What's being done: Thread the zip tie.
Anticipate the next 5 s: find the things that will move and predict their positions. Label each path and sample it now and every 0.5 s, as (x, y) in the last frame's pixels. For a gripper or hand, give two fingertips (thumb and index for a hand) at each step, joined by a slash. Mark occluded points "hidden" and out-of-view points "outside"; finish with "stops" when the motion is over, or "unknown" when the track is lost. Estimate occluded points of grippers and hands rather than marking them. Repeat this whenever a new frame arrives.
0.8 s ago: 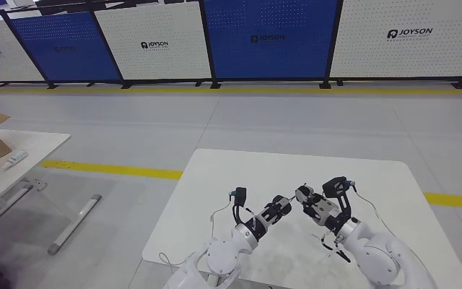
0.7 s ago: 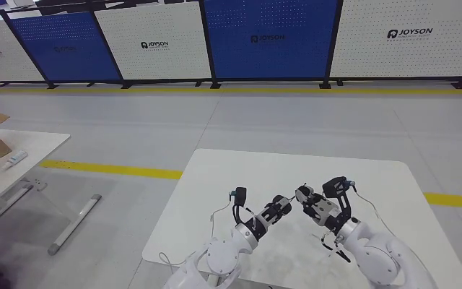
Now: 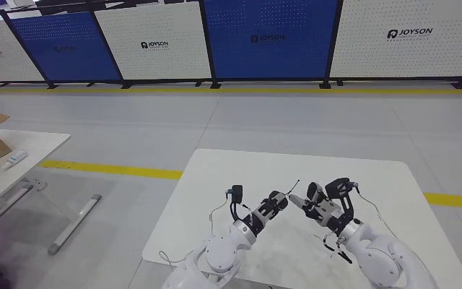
robot's right gripper: (288, 197)/(306, 187) (290, 201)/(318, 186) (289, 213)/(320, 189) (287, 212)/(318, 187) (286, 209)/(318, 186) (285, 202)/(299, 192) (287, 199)/(292, 195) (291, 197)/(291, 197) (289, 199)/(291, 197) (288, 202)/(298, 194) (291, 199)/(298, 194)

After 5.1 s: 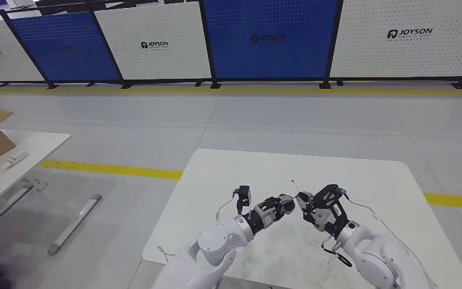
black zip tie: (297, 191) (299, 189) (297, 190) (299, 193) (300, 192) (299, 193) (297, 197) (298, 199) (297, 200) (296, 203) (293, 201)
robot's right gripper: (293, 197)/(295, 196) (293, 197)/(293, 197) (293, 198)/(295, 196) (295, 197)/(295, 197) (293, 199)/(293, 198) (292, 201)/(292, 201) (291, 204)/(292, 203) (291, 205)/(291, 205) (293, 203)/(308, 193) (315, 201)/(345, 187) (324, 192)/(354, 185)

